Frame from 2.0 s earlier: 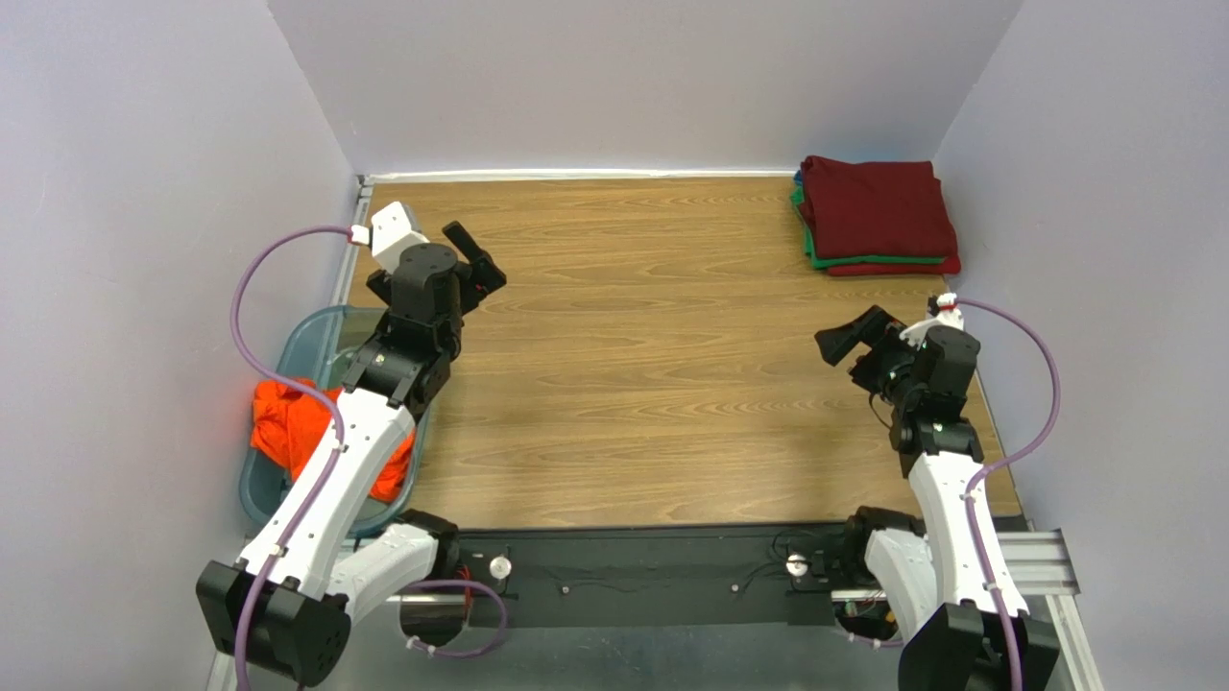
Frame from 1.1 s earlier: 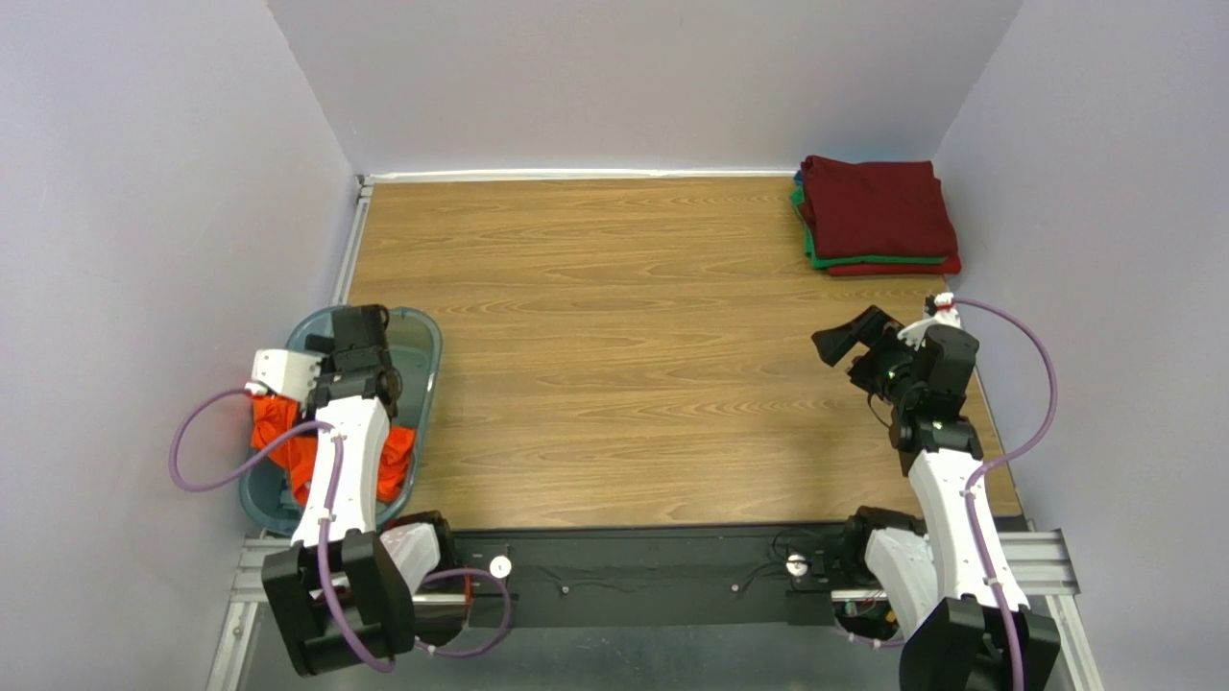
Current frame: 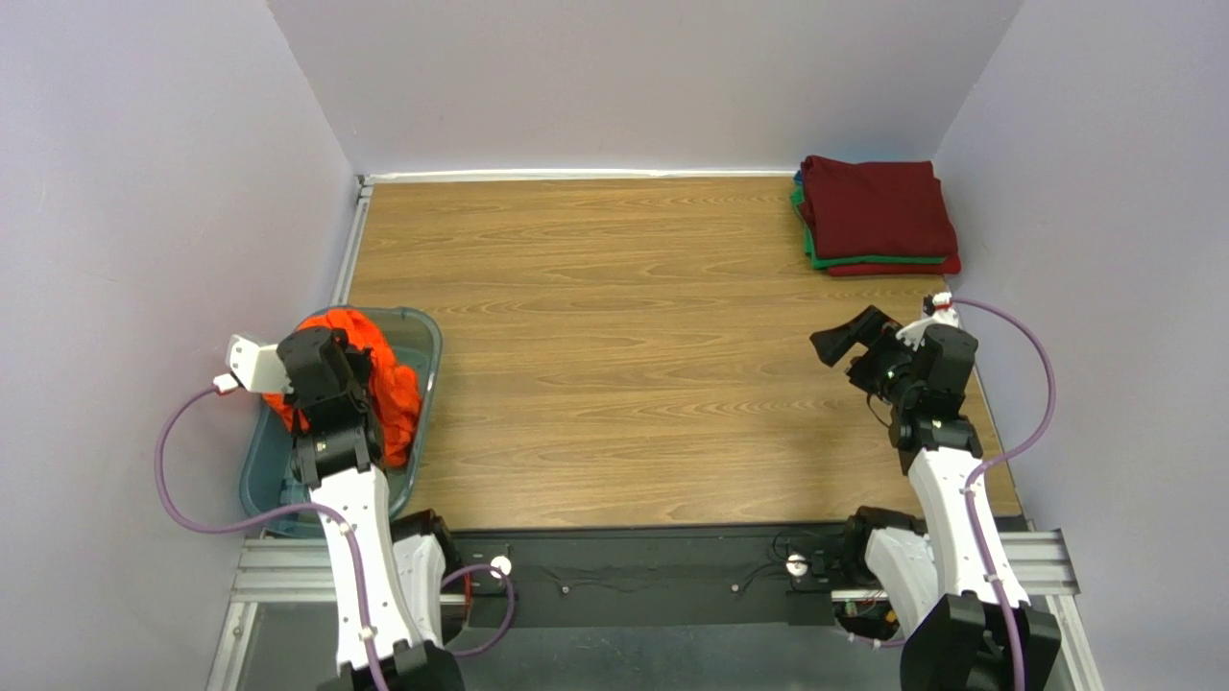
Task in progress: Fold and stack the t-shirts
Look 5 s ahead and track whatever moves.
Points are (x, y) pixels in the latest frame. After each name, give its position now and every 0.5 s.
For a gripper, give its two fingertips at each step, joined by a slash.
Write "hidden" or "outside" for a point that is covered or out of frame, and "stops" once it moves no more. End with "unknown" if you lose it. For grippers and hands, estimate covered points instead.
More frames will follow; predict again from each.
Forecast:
orange t-shirt: (353, 388) (444, 288) (659, 288) (664, 363) (664, 363) (664, 363) (664, 361) (658, 356) (653, 355) (651, 353) (659, 328)
left gripper: (350, 351)/(361, 355) (463, 228)/(467, 240) (619, 220)/(622, 232) (569, 251)/(592, 311) (670, 357)/(672, 420) (760, 424)/(735, 482) (745, 427)/(720, 471) (696, 427)/(684, 446) (618, 424)/(611, 437) (597, 422)/(590, 434) (557, 297)/(561, 306)
right gripper: (816, 347)/(855, 380) (814, 347)/(853, 380) (814, 347)/(853, 380) (793, 357)/(833, 386) (799, 367)/(837, 397) (801, 372)/(839, 405) (802, 377)/(842, 410) (800, 380)/(842, 411) (773, 392)/(810, 413) (770, 405)/(780, 415) (789, 300)/(799, 312)

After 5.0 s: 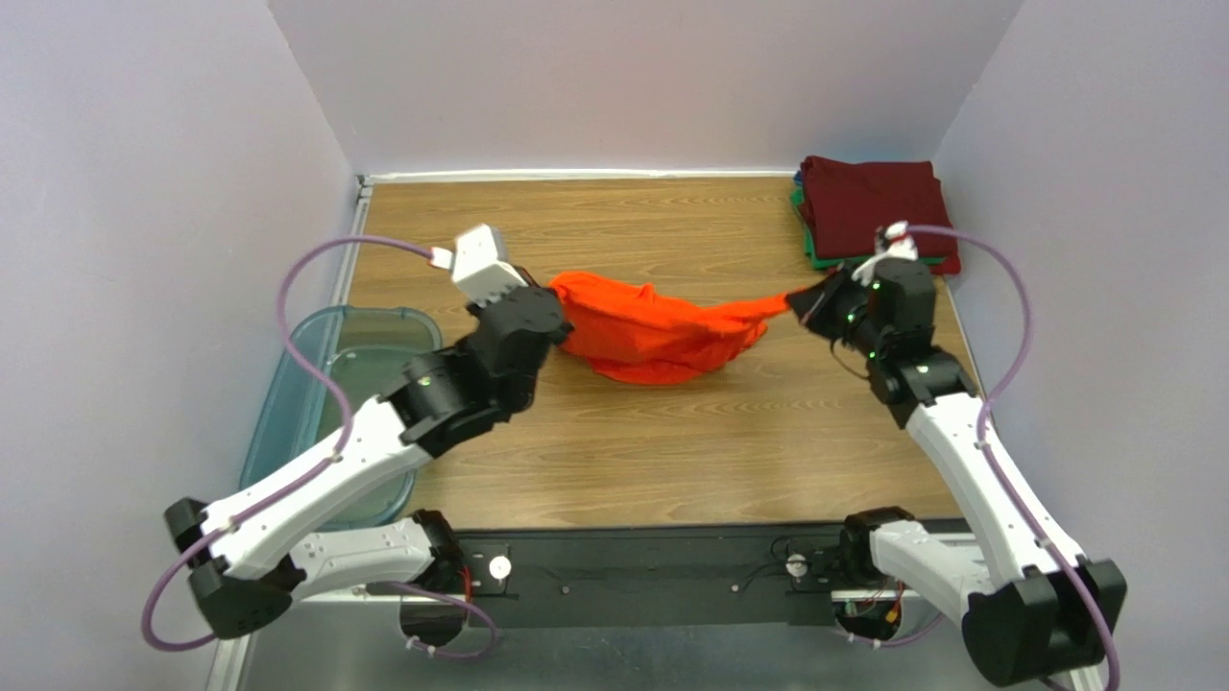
orange t-shirt: (659, 328) (638, 240) (641, 269) (633, 226) (620, 156) (635, 285) (642, 320) (644, 328) (645, 345) stops
left gripper: (557, 296)/(561, 305) (404, 142)/(411, 152) (427, 69)/(435, 78) (460, 52)/(467, 64) (459, 109)/(463, 122) (543, 368)/(540, 378) (578, 447)/(573, 456) (567, 460)/(548, 476) (583, 463)/(507, 498) (606, 403)/(538, 433) (613, 376)/(552, 402)
right gripper: (789, 299)/(799, 311) (868, 142)/(876, 154) (858, 85)/(866, 96) (819, 86)/(827, 98) (810, 135)/(818, 147) (779, 358)/(786, 367) (784, 417)/(791, 424) (792, 408)/(810, 422) (782, 403)/(845, 441) (754, 345)/(816, 379) (725, 259)/(780, 287)

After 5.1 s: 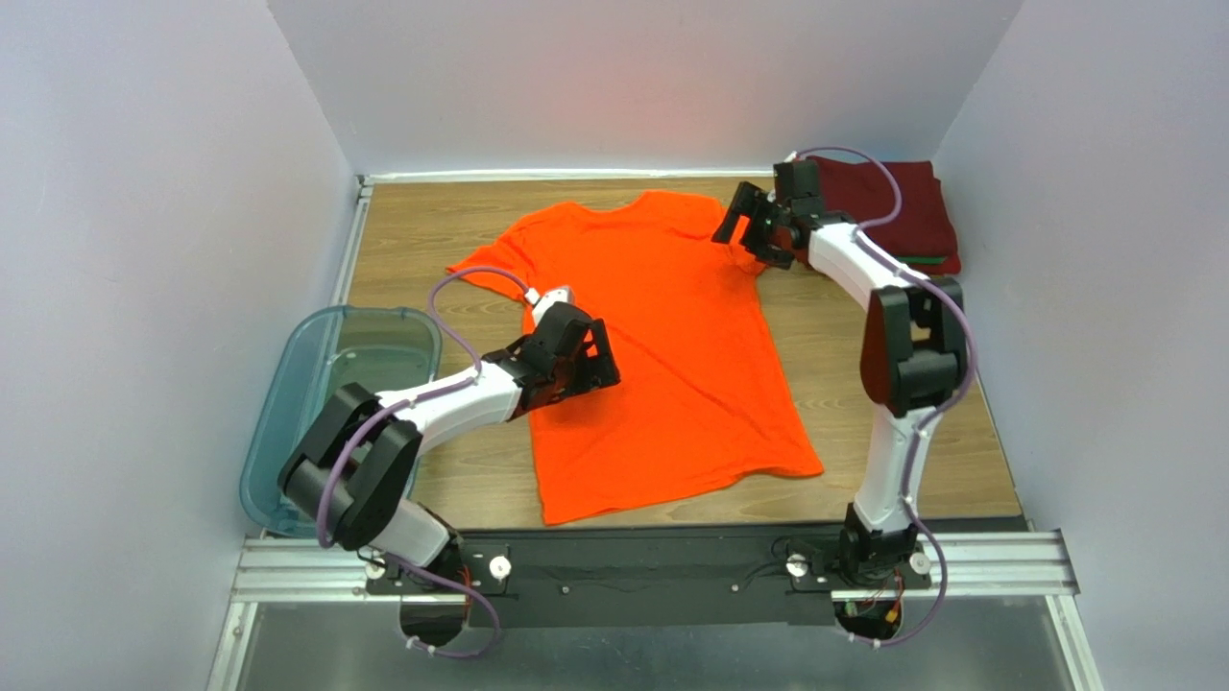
orange t-shirt: (645, 345) (649, 351) (649, 356) (649, 357) (649, 357) (651, 347) (667, 337) (667, 336) (642, 363) (645, 376) (651, 375)
left gripper: (613, 374)/(553, 399) (605, 395)/(543, 424) (598, 400)/(537, 429) (614, 272)/(556, 293) (583, 223)/(524, 239) (571, 240)/(517, 261) (559, 316)/(505, 341) (608, 397)/(549, 426) (626, 455)/(555, 484) (595, 373)/(530, 404) (579, 292)/(522, 317)
right gripper: (718, 238)/(772, 265) (716, 234)/(768, 255) (711, 227)/(765, 249) (710, 296)/(771, 320) (715, 360)/(777, 387) (713, 332)/(771, 357) (712, 288)/(768, 310) (670, 254)/(724, 269) (649, 249)/(703, 260) (674, 254)/(730, 265) (702, 254)/(757, 268)

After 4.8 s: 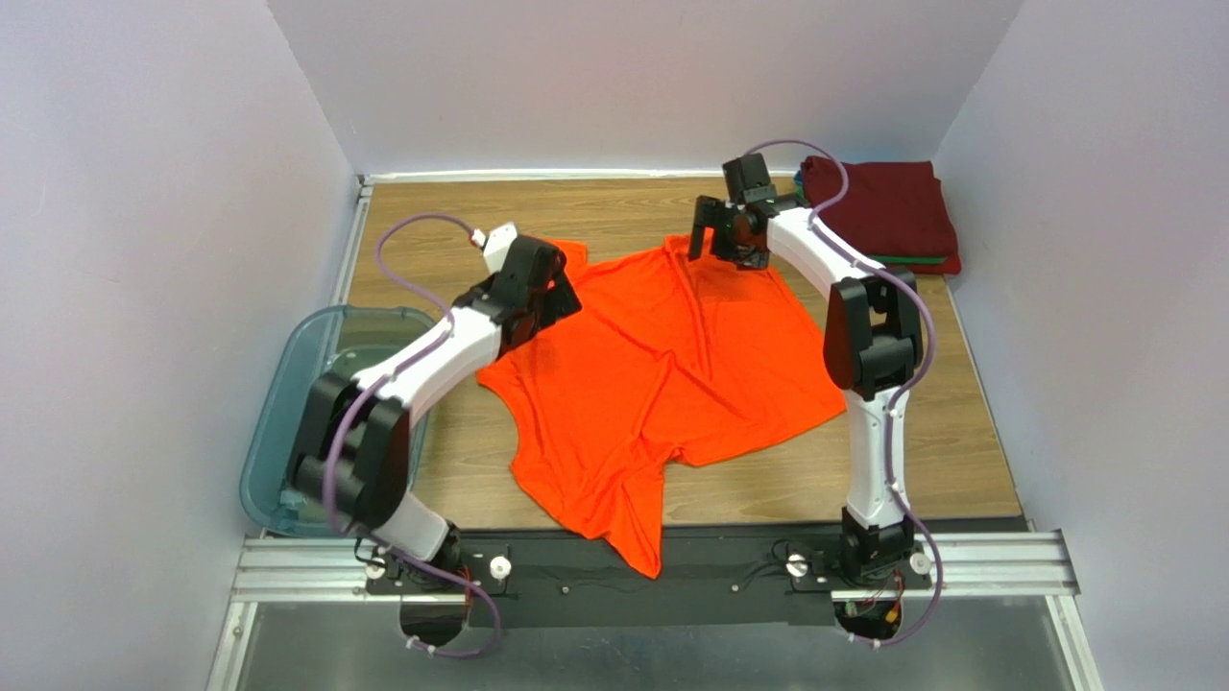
orange t-shirt: (651, 376) (651, 373) (637, 340) (636, 329) stops
left gripper: (576, 305)/(519, 332) (581, 276)/(526, 298) (573, 232)/(519, 249) (561, 207)/(510, 226) (569, 309)/(510, 335) (564, 361)/(502, 391) (560, 364)/(498, 396) stops
right gripper: (693, 255)/(749, 267) (713, 254)/(767, 269) (732, 243)/(784, 262) (732, 238)/(784, 252) (623, 357)/(684, 350) (587, 446)/(650, 439) (579, 464)/(644, 463) (608, 478)/(674, 475) (563, 427)/(603, 461) (545, 416)/(580, 455) (567, 430)/(591, 449)

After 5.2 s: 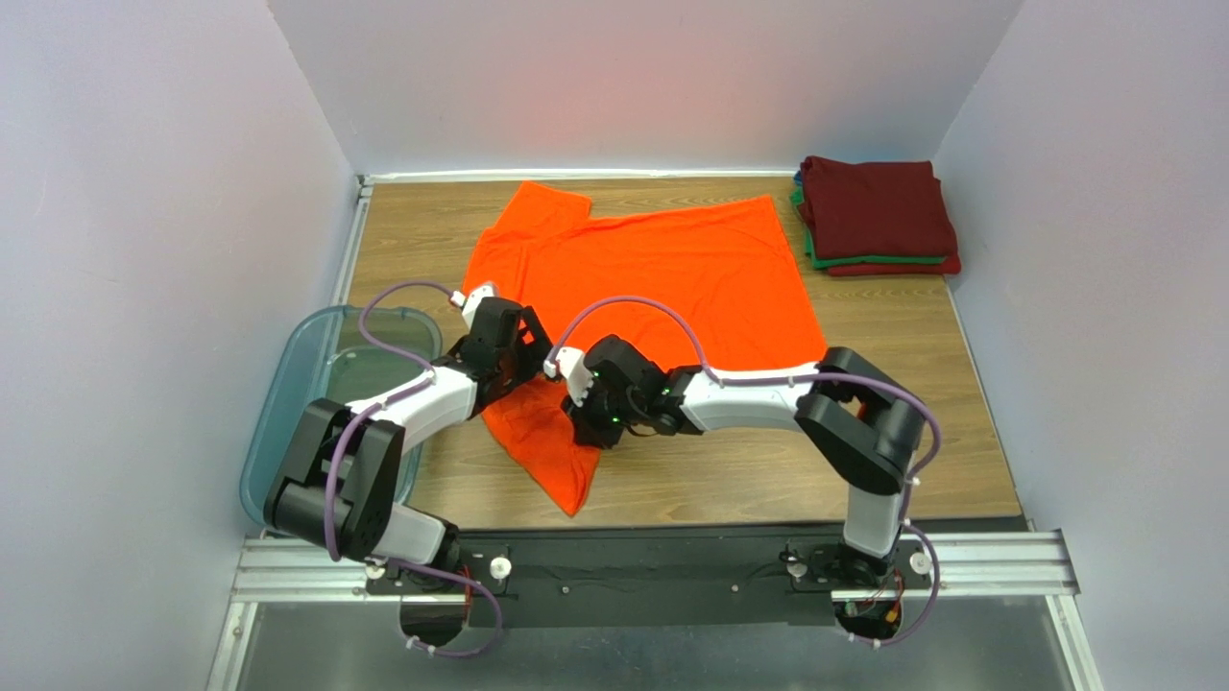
left gripper: (553, 357)/(494, 392) (559, 357)/(495, 390) (554, 363)/(492, 393) (551, 366)/(489, 397) (553, 360)/(492, 391) (566, 381)/(504, 410) (604, 474)/(535, 494) (598, 505)/(536, 525) (588, 503)/(541, 527) (583, 497)/(543, 523) (582, 499)/(549, 518)
right gripper: (582, 438)/(597, 445) (616, 459)/(630, 466) (608, 435)/(630, 483) (577, 439)/(593, 491) (580, 459)/(596, 514) (629, 411)/(645, 463) (732, 361)/(778, 388) (748, 364)/(793, 391) (747, 371)/(793, 396) (746, 373)/(794, 398) (760, 375)/(805, 401)

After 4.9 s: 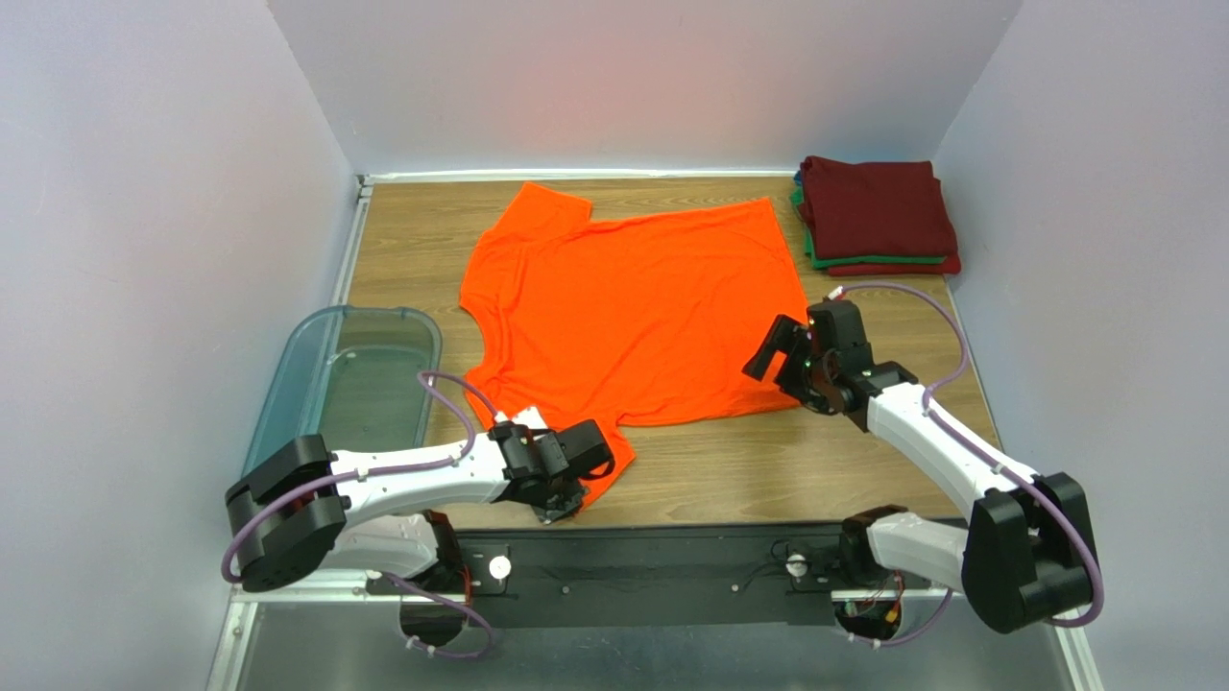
orange t-shirt: (636, 330) (636, 330) (636, 330) (636, 330) (636, 330) (636, 335) (638, 341) (639, 335) (643, 321) (639, 305) (639, 298)
left gripper: (582, 499)/(549, 518) (580, 501)/(548, 517) (578, 501)/(551, 515) (578, 501)/(555, 514) (576, 503)/(558, 514) (574, 503)/(559, 514) (573, 498)/(561, 508) (580, 453)/(571, 464) (571, 372)/(564, 383) (559, 332)/(551, 344) (553, 307)/(545, 319)
right gripper: (751, 374)/(797, 399) (802, 378)/(841, 406) (817, 388)/(842, 410) (822, 392)/(833, 403) (818, 385)/(830, 398) (823, 395)/(833, 407) (826, 406)/(836, 417) (821, 395)/(830, 404) (816, 363)/(826, 372) (814, 327)/(823, 337) (808, 311)/(818, 321)

